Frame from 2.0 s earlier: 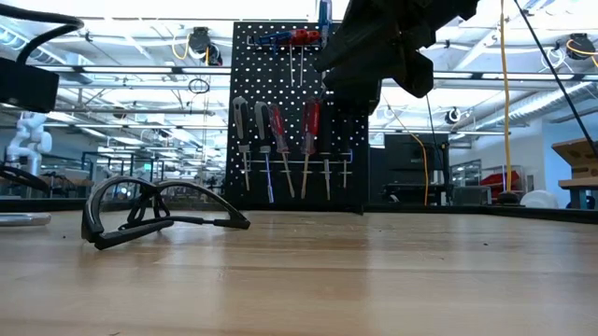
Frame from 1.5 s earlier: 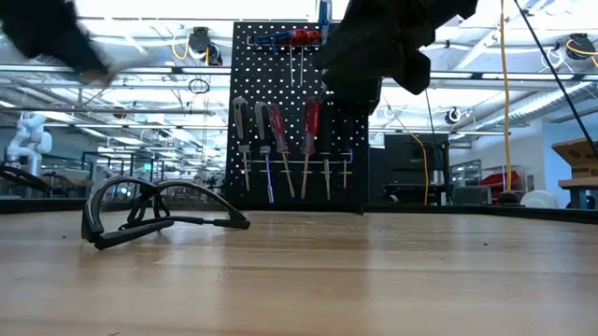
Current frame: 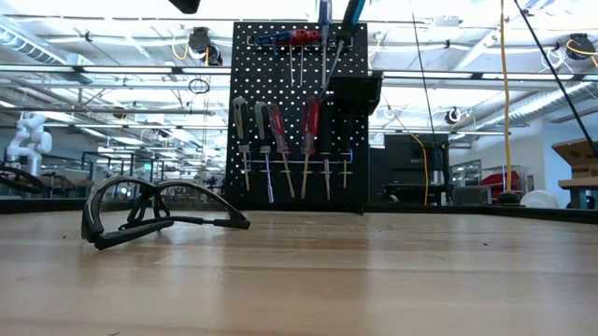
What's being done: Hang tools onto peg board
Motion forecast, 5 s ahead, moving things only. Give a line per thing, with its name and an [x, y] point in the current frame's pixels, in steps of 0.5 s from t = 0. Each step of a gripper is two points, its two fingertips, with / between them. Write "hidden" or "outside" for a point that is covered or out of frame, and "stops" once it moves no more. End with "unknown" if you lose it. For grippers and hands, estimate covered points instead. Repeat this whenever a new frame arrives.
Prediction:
silver metal tool: hidden hidden hidden hidden hidden [353, 30] [354, 58] [350, 78] [349, 80] stops
robot's left gripper: outside outside outside outside [205, 56]/[192, 38] [200, 65]/[197, 55] [208, 43]/[204, 30] stops
robot's right gripper: outside outside outside outside outside [345, 21]/[347, 23] [347, 53]/[349, 54] [340, 52]/[353, 57] [325, 43]/[333, 50] [334, 62]/[334, 62] [341, 57]/[341, 57]

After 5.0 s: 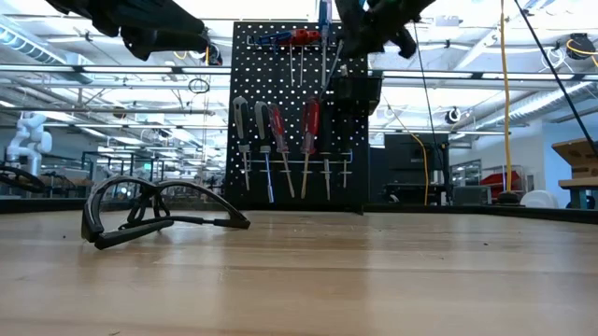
robot's left gripper: [207, 45]/[203, 31] [206, 47]/[202, 34] [206, 48]/[202, 35] [205, 50]/[200, 38] [204, 53]/[200, 41] [204, 54]/[199, 42] [202, 53]/[196, 39] [143, 121]/[131, 101] [196, 134]/[199, 117] [188, 179]/[196, 178] [191, 190]/[199, 192]
robot's right gripper: [341, 57]/[341, 57] [328, 58]/[328, 58] [340, 67]/[340, 67] [328, 55]/[328, 55] [347, 61]/[347, 61] [363, 41]/[363, 41] [336, 25]/[336, 25] [355, 22]/[355, 22] [351, 34]/[351, 34] [353, 36]/[353, 36] [355, 40]/[355, 40]

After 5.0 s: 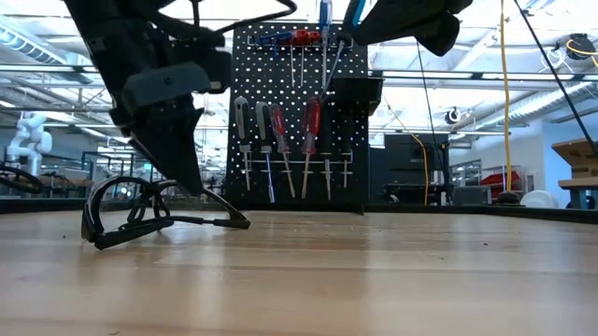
black safety glasses: [161, 211] [157, 208] [149, 190] [155, 140] [171, 95] [186, 51] [219, 18] [238, 26] [239, 41] [241, 51] [238, 53]
robot's left gripper: [191, 190]/[199, 192] [192, 196]/[200, 200] [193, 195]/[194, 196] [201, 115]/[202, 116] [209, 4]/[210, 5] [194, 2]/[195, 3] outside outside [233, 16]/[234, 17] [239, 31]/[240, 32] [235, 24]/[236, 25]
robot's right gripper: [355, 40]/[355, 40] [356, 40]/[356, 40] [355, 41]/[355, 41] [357, 43]/[357, 43] [382, 18]/[382, 18] [399, 23]/[399, 23] [417, 52]/[417, 52] [453, 82]/[453, 82] [442, 80]/[442, 80] [433, 94]/[433, 94] [433, 97]/[433, 97]

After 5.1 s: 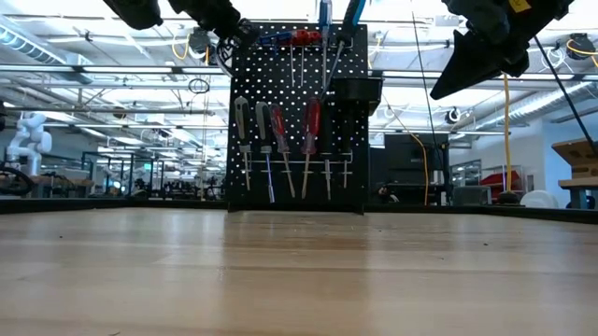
black safety glasses: [237, 53] [239, 55] [243, 58] [246, 62] [250, 64] [255, 65] [261, 65] stops
robot's left gripper: [233, 25]/[235, 26] [235, 31]/[236, 32] [237, 35]/[238, 36] [232, 41]/[233, 42] [239, 42]/[244, 47] [228, 40]/[237, 51] [227, 27]/[238, 38] [200, 0]/[211, 5] outside outside outside
robot's right gripper: [432, 97]/[432, 97] [432, 97]/[432, 97] [432, 97]/[432, 97] [433, 98]/[433, 98] [433, 98]/[433, 98] [434, 98]/[434, 98] [434, 98]/[434, 98] [425, 90]/[425, 90] [389, 43]/[389, 43] outside outside

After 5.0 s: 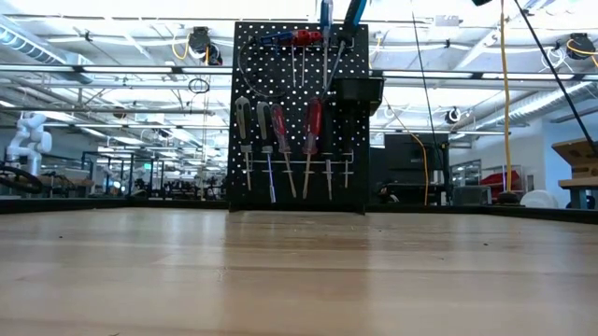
robot's left gripper: outside outside [144, 39]/[138, 25] [145, 65]/[138, 53] [144, 62]/[138, 50] [139, 60]/[126, 46] [149, 75]/[140, 62] [156, 78]/[147, 67] [163, 91]/[158, 83] stops
robot's right gripper: outside [432, 25]/[432, 25] [435, 61]/[435, 61] [448, 77]/[448, 77] [476, 62]/[476, 62] [480, 74]/[480, 74] [476, 81]/[476, 81] [473, 84]/[473, 84] [472, 91]/[472, 91] stops

